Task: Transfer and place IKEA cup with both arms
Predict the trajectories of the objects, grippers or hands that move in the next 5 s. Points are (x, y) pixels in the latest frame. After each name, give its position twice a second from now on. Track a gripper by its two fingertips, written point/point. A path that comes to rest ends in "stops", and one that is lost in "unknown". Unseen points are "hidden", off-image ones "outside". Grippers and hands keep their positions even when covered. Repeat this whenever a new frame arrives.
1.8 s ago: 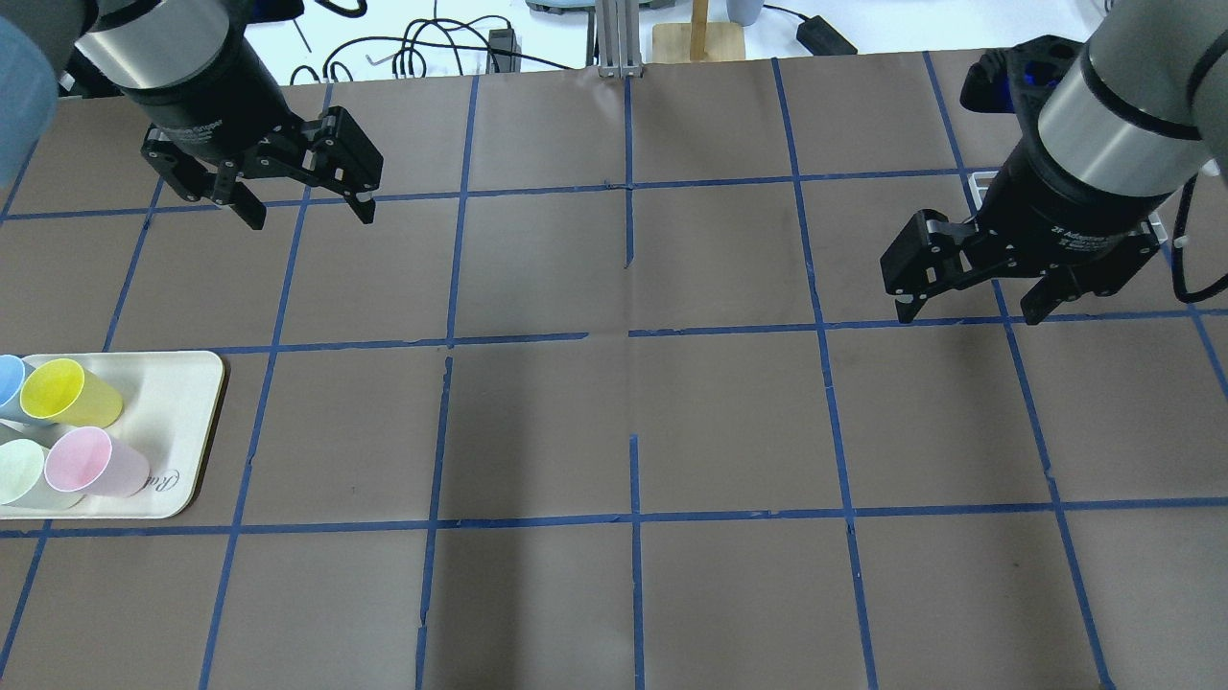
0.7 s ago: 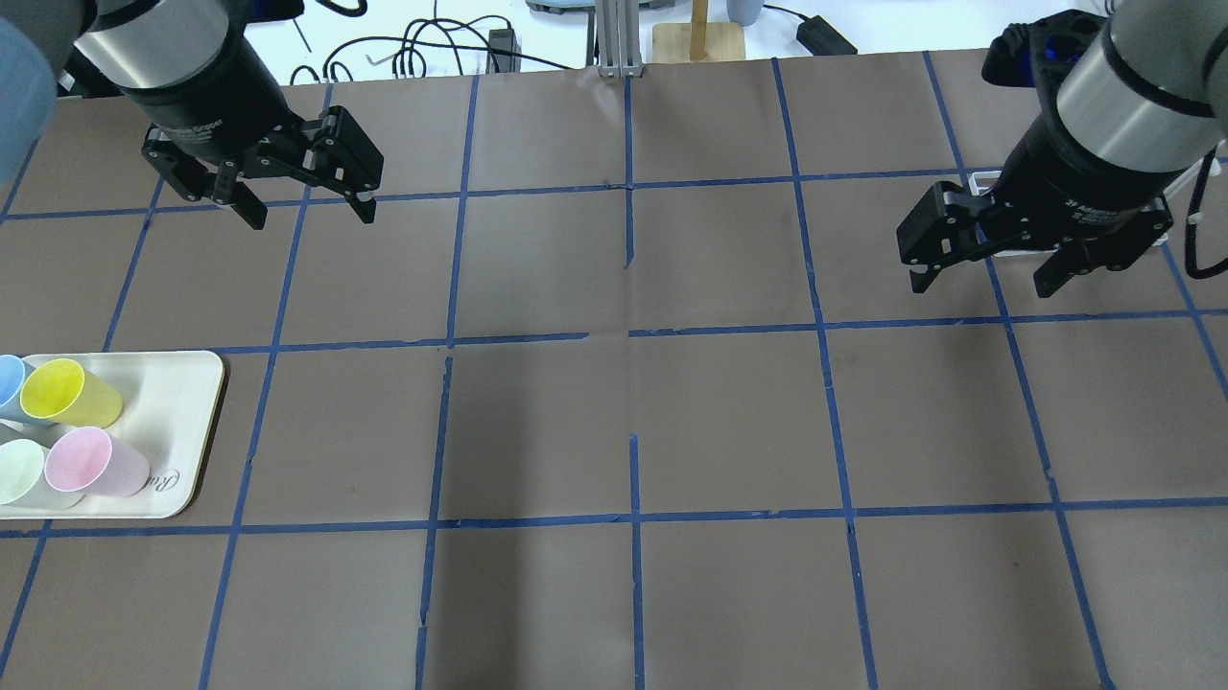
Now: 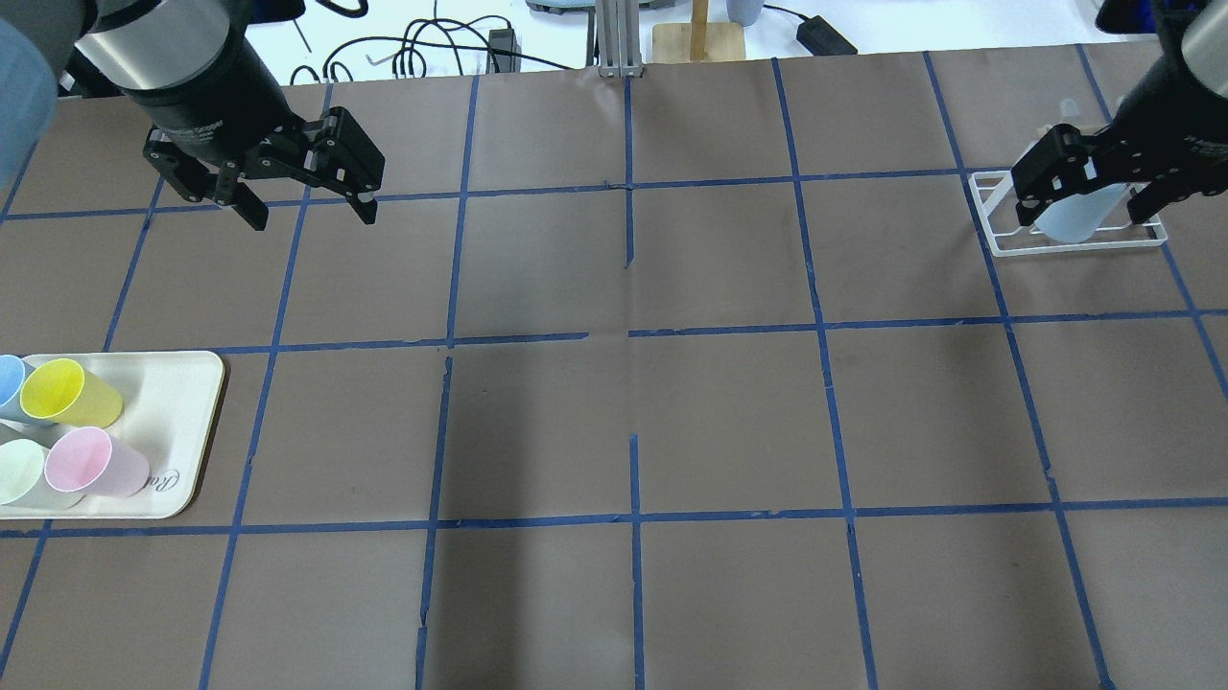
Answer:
light blue cup: (1078, 203) (1078, 203) (1078, 203) (1078, 203) (1078, 203) (1078, 204) (1077, 205) (1086, 198) (1110, 174) (1134, 146) (1066, 132)
robot's left gripper: (268, 222)/(368, 216) (268, 223)/(368, 217) (267, 223)/(367, 217) (267, 223)/(368, 217) (268, 222)/(368, 216) (268, 222)/(368, 217) (268, 223)/(368, 217) (267, 222)/(367, 216) (266, 220)/(367, 214) (272, 219)/(371, 212) (317, 218)/(406, 192)
robot's right gripper: (1042, 213)/(1143, 208) (1094, 189)/(1182, 173) (1084, 167)/(1161, 149) (1066, 174)/(1138, 160) (1056, 184)/(1126, 172) (1055, 186)/(1125, 174) (1062, 189)/(1113, 180) (1070, 184)/(1120, 175) (1096, 160)/(1149, 149) (1128, 125)/(1186, 114) (1064, 110)/(1112, 117)

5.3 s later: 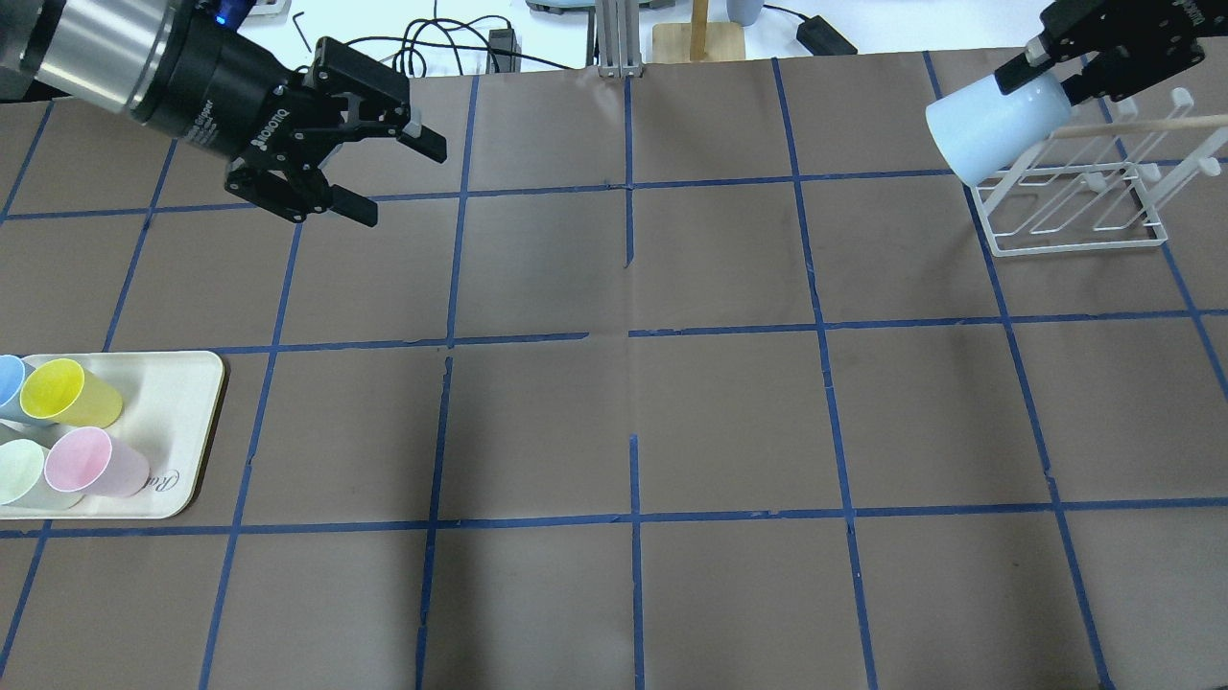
light blue cup: (996, 126) (970, 119) (944, 111) (886, 105) (853, 99) (832, 98) (807, 98) (752, 105) (694, 113) (652, 146) (623, 169)
robot's left gripper: (376, 214)/(442, 156) (492, 180)/(492, 84) (507, 152)/(458, 69) (498, 128)/(442, 25) (504, 150)/(448, 32) (510, 174)/(457, 62) (522, 215)/(489, 116) (531, 204)/(503, 110) (569, 189)/(549, 102) (565, 134)/(541, 31) (565, 140)/(546, 38)
robot's right gripper: (998, 87)/(1031, 113) (995, 62)/(992, 112) (983, 66)/(954, 130) (917, 70)/(887, 135) (879, 63)/(854, 128) (875, 61)/(850, 126) (825, 63)/(807, 128) (743, 72)/(734, 135) (695, 86)/(691, 149) (677, 116)/(675, 177) (645, 135)/(646, 197)

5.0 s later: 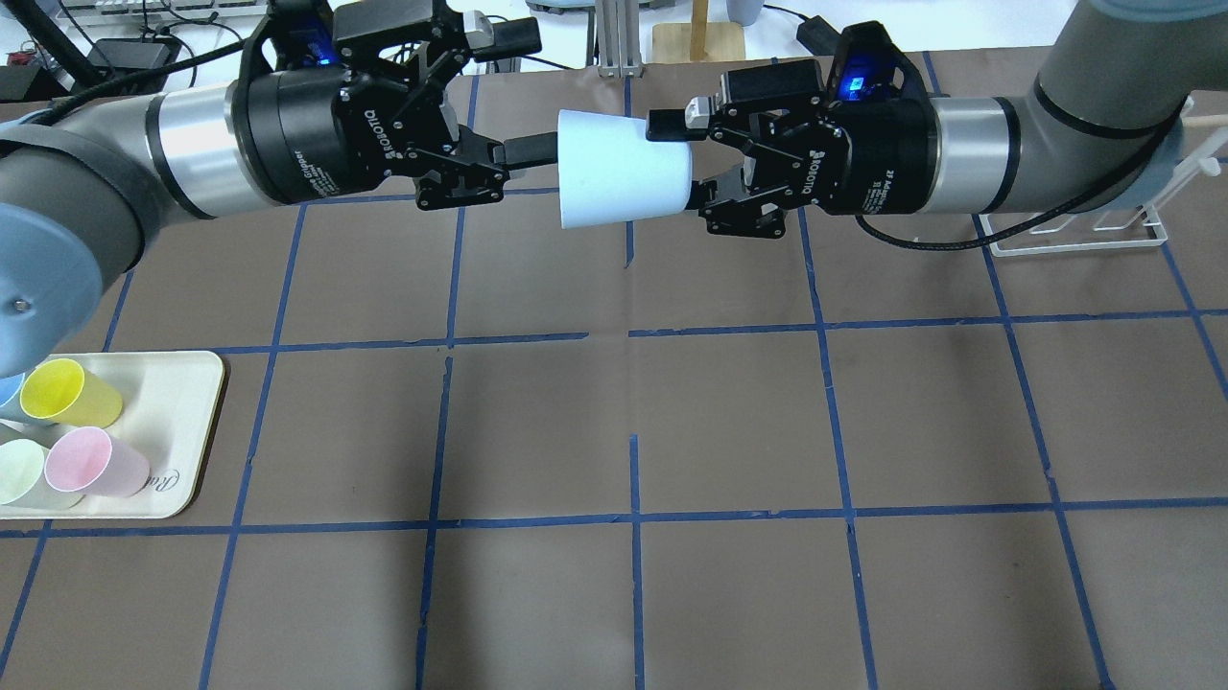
light blue cup: (624, 169) (599, 188) (586, 196) (578, 194) (577, 192) (576, 190) (540, 242) (433, 283) (289, 306) (158, 328) (121, 347)
robot's left gripper: (565, 140)/(546, 38) (569, 173)/(562, 79) (578, 174)/(576, 103) (585, 147)/(585, 129) (584, 151)/(584, 144) (584, 148)/(584, 141) (561, 208)/(562, 205) (453, 274)/(456, 273) (298, 297)/(301, 297) (186, 326)/(189, 327) (145, 348)/(148, 349)
robot's right gripper: (645, 135)/(646, 197) (612, 158)/(617, 220) (606, 162)/(611, 224) (605, 159)/(611, 222) (608, 157)/(613, 223) (656, 112)/(656, 212) (807, 54)/(783, 165) (854, 39)/(837, 144) (875, 126)/(903, 193) (937, 196)/(1013, 225) (913, 202)/(1017, 209)

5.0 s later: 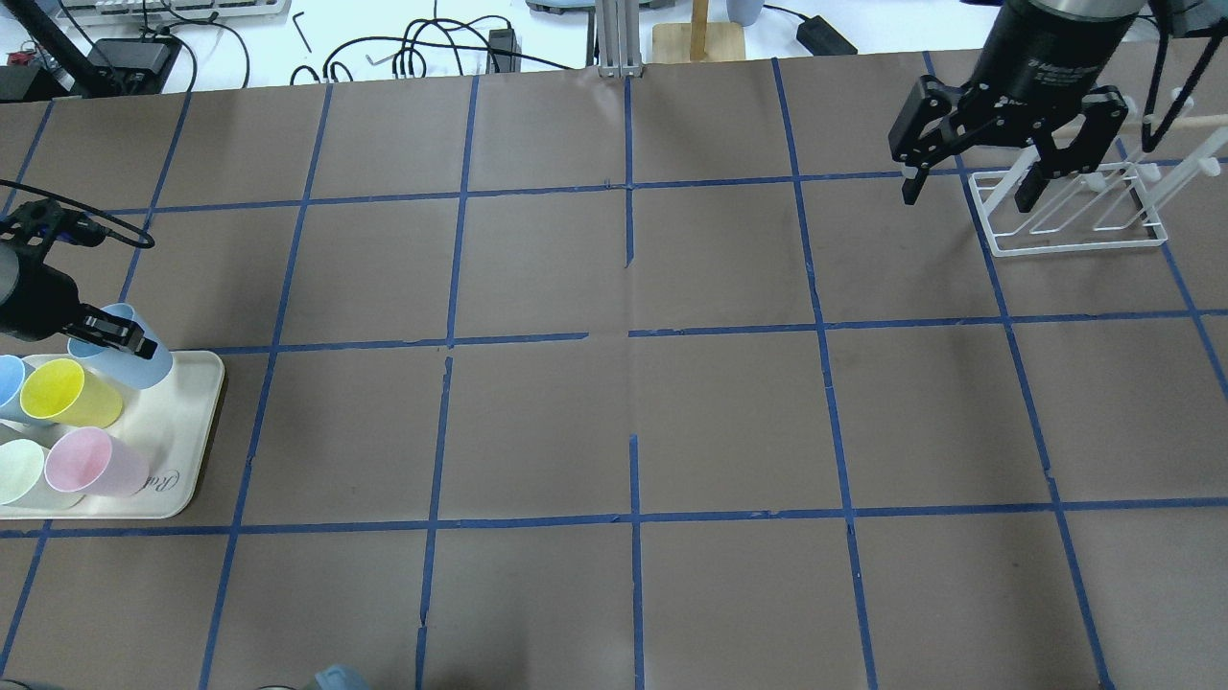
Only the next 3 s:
light blue cup: (121, 347) (138, 369) (159, 383) stops
robot's left gripper: (145, 348)/(148, 348) (162, 369)/(165, 370) (155, 371)/(176, 375) (147, 306)/(207, 315) (245, 196)/(328, 194) (295, 203)/(397, 205) (259, 201)/(359, 188)
robot's right gripper: (914, 202)/(1018, 209) (874, 219)/(970, 227) (881, 241)/(985, 252) (872, 262)/(978, 276) (873, 287)/(981, 301) stops

